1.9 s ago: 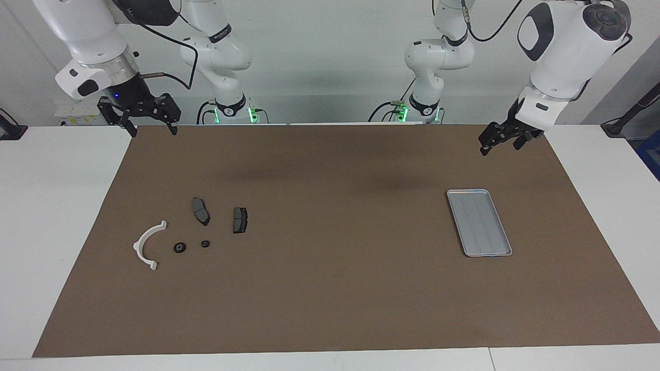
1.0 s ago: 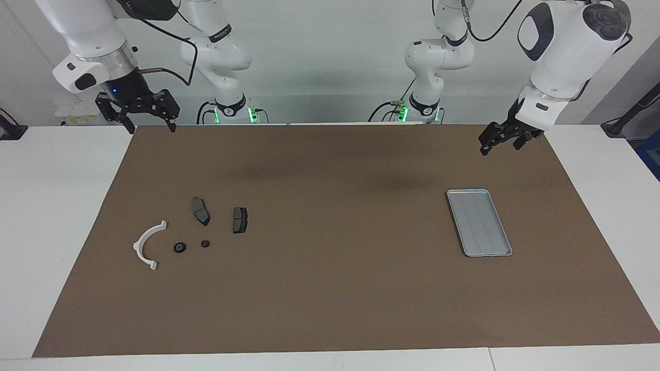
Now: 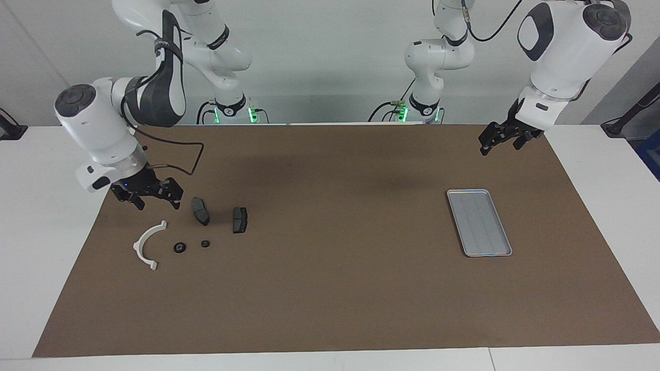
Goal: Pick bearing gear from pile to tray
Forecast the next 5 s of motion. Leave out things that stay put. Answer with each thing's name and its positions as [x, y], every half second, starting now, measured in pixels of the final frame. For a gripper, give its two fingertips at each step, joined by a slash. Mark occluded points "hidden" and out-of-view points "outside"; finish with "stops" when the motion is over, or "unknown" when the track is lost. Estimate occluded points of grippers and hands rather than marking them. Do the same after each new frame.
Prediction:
larger black bearing gear: [179, 247] [179, 247] [179, 247] [179, 247] [179, 247] [179, 247] [179, 247] [179, 247] [188, 237] [244, 219] [314, 202]
robot's right gripper: [143, 207]/[176, 207] [157, 226]/[188, 225] [156, 237]/[187, 236] [158, 244]/[188, 243] [159, 247]/[189, 246] [162, 249]/[191, 248] [164, 250]/[192, 249] [172, 251]/[184, 250] [174, 241]/[186, 240] [238, 223]/[251, 224] [313, 200]/[324, 203]

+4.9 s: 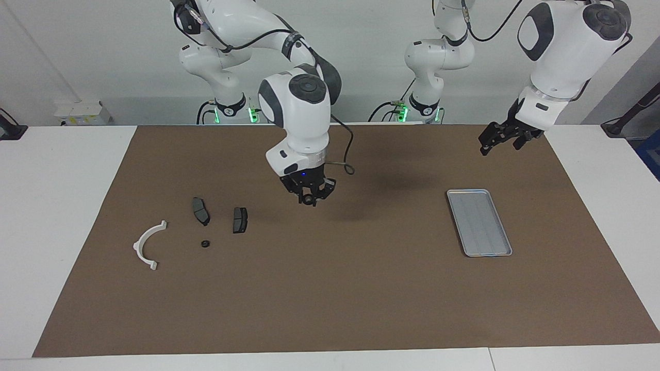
larger black bearing gear: [308, 200] [331, 207] [334, 210] [330, 212] stops
robot's left gripper: [486, 152]/[516, 147] [486, 152]/[516, 147] [486, 152]/[516, 147] [486, 152]/[516, 147] [486, 152]/[516, 147] [484, 152]/[514, 147] [482, 152]/[513, 147] [472, 162]/[502, 156] [423, 185]/[450, 177] [361, 216]/[387, 206] [331, 226]/[356, 214]
robot's right gripper: [301, 202]/[313, 205] [325, 209]/[335, 212] [328, 213]/[338, 215] [325, 215]/[334, 218] [323, 216]/[332, 218] [304, 214]/[331, 221] [221, 237]/[255, 236] [192, 242]/[225, 235] [191, 239]/[222, 233] [181, 242]/[211, 236] [185, 246]/[215, 239]

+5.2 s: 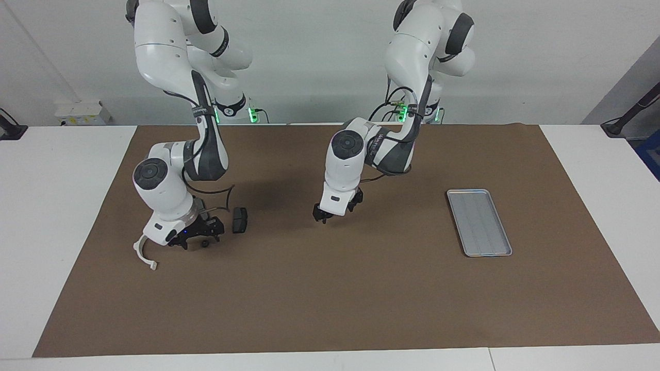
larger black bearing gear: [328, 213] [328, 213] [328, 213] [328, 213] [328, 213] [358, 210] [410, 201] [450, 199] [462, 197] stops
smaller black bearing gear: [205, 243] [205, 243] [205, 243] [201, 241] [195, 243] [225, 234] [279, 216] [324, 200] [333, 204] [327, 208] [327, 208]
robot's left gripper: [324, 222]/[348, 211] [318, 220]/[342, 210] [316, 220]/[338, 211] [319, 220]/[336, 213] [324, 218]/[333, 215] [347, 217]/[356, 212] [420, 202]/[430, 199] [452, 207]/[462, 205] [458, 204]/[468, 203] stops
robot's right gripper: [187, 247]/[217, 240] [189, 248]/[219, 241] [197, 248]/[215, 244] [196, 243]/[204, 241] [189, 246]/[198, 244] [204, 242]/[213, 241] [284, 213]/[292, 214] [328, 196]/[336, 198] [330, 206]/[337, 208] [322, 210]/[329, 212] [324, 209]/[330, 211]

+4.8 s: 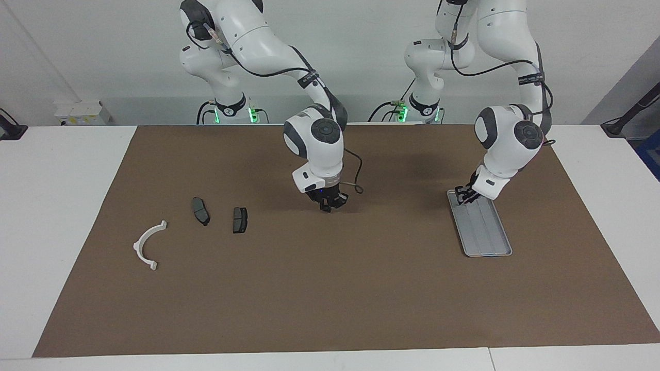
robot's left gripper: [461, 204]/[470, 202] [459, 205]/[468, 204] [457, 205]/[468, 204] [460, 208]/[476, 205] [416, 213]/[431, 208] [338, 219]/[354, 212] [321, 222]/[335, 214] [322, 220]/[336, 212] stops
robot's right gripper: [323, 209]/[329, 211] [323, 209]/[331, 212] [314, 204]/[341, 213] [237, 227]/[270, 226] [144, 217]/[183, 208] [145, 164]/[185, 160] [152, 149]/[191, 148] [153, 147]/[192, 146] [151, 147]/[191, 145] [144, 146]/[184, 145] [145, 143]/[184, 142]

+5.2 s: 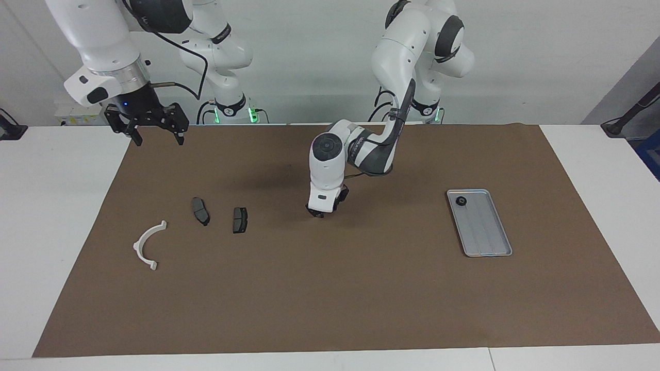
smaller black bearing gear: hidden [325, 212] [363, 216] [440, 226] [474, 229] [483, 226] stops
robot's left gripper: [320, 216]/[332, 209] [322, 214]/[328, 211] [369, 220]/[375, 216] [453, 231]/[458, 228] [481, 233]/[487, 231] [483, 229]/[489, 227] [483, 228]/[489, 225] [480, 227]/[486, 225] [478, 228]/[500, 219] [499, 204]/[523, 195] [505, 164]/[532, 156]

